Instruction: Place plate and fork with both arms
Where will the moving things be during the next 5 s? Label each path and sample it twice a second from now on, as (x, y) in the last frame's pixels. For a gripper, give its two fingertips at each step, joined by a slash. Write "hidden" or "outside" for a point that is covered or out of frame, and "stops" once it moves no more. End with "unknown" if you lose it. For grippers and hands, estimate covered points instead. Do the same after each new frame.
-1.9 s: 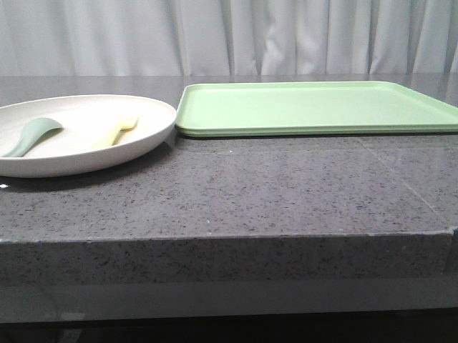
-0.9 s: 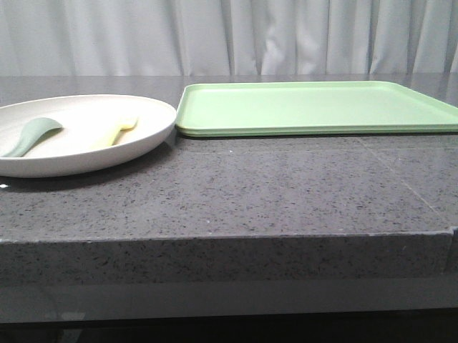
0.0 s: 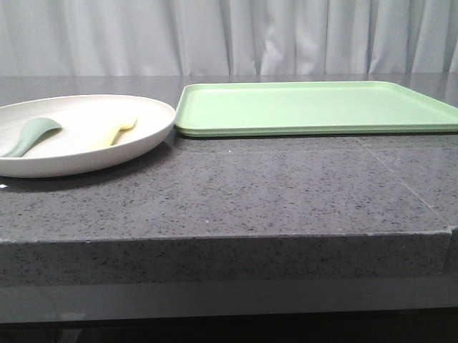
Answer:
white plate: (76, 134) (76, 134) (76, 134) (76, 134) (76, 134) (76, 134) (68, 138) (57, 128) (77, 64) (237, 61) (319, 77)
yellow fork: (114, 133) (114, 133) (114, 133) (114, 133) (114, 133) (114, 133) (102, 136) (87, 133) (118, 68) (271, 68) (347, 81)
grey-green spoon: (32, 136) (32, 136) (32, 136) (32, 136) (32, 136) (31, 136) (25, 136) (13, 120) (36, 62) (201, 59) (284, 75)
robot's left gripper: outside outside outside outside outside outside outside outside outside (165, 49)/(167, 48) (238, 67)/(239, 66)

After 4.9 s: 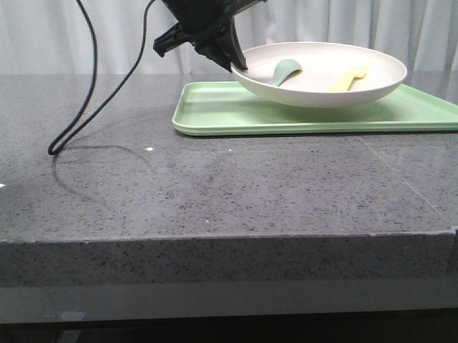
white plate: (319, 74) (316, 90) (315, 96) stops
yellow fork: (347, 79) (348, 91) (348, 96) stops
grey-green spoon: (284, 73) (284, 88) (281, 94) stops
robot's left gripper: (237, 66)/(239, 65) (234, 66)/(241, 62) (220, 53)/(231, 47) outside outside outside outside outside stops
robot's right gripper: outside outside outside outside outside outside outside outside (341, 36)/(380, 42) (329, 80)/(363, 84) (330, 91)/(354, 95)

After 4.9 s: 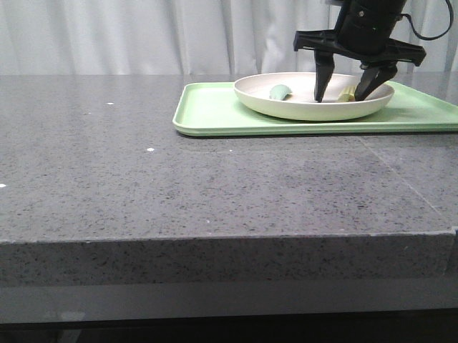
yellow fork: (347, 96) (343, 96) (360, 84) (393, 64) (414, 83) (415, 105) (411, 107) stops
robot's right gripper: (326, 90)/(358, 94) (337, 92)/(347, 93) (338, 93)/(345, 93) (373, 49)/(379, 50) (415, 91)/(422, 91) (405, 97)/(428, 98) outside outside outside outside outside

